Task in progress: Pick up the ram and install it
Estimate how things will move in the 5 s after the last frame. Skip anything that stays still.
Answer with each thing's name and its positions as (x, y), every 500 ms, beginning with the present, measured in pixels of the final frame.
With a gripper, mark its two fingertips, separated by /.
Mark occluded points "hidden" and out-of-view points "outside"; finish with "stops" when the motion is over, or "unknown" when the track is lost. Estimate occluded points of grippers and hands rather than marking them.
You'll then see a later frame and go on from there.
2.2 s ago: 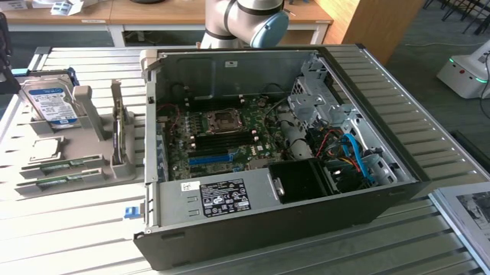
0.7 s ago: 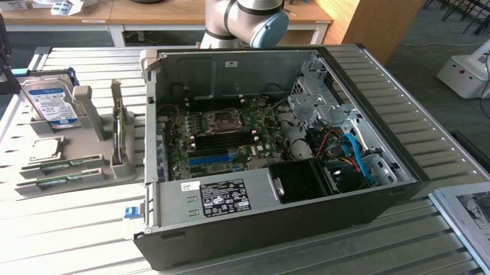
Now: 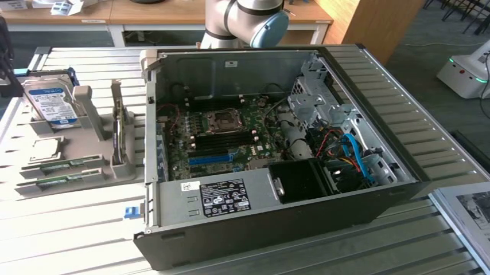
black two-finger gripper: (11, 96)/(17, 90) (14, 99)/(19, 93) (15, 100)/(20, 94) (16, 101)/(20, 95) (16, 101)/(21, 95) (17, 101)/(21, 95) (18, 104)/(23, 98) (20, 106)/(25, 100) stops

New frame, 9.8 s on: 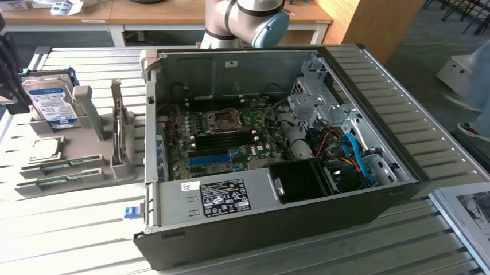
black two-finger gripper: (19, 112)/(25, 105) (21, 115)/(27, 108) (24, 118)/(29, 110) (26, 121)/(31, 113) (28, 123)/(33, 115) (29, 125)/(34, 117) (31, 127)/(36, 118) (32, 129)/(37, 120) (34, 131)/(39, 123) (36, 133)/(41, 125) (37, 135)/(43, 127)

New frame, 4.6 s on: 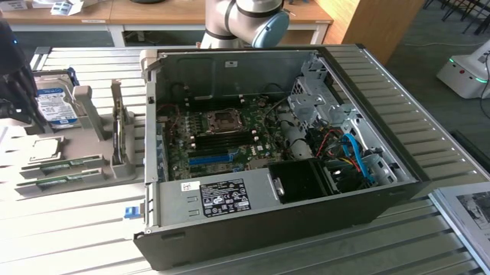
black two-finger gripper: (36, 134)/(41, 125) (37, 136)/(43, 127) (39, 138)/(45, 129) (41, 140)/(46, 132) (43, 142)/(48, 134) (44, 145)/(49, 136) (46, 147)/(51, 139) (48, 149)/(52, 141) stops

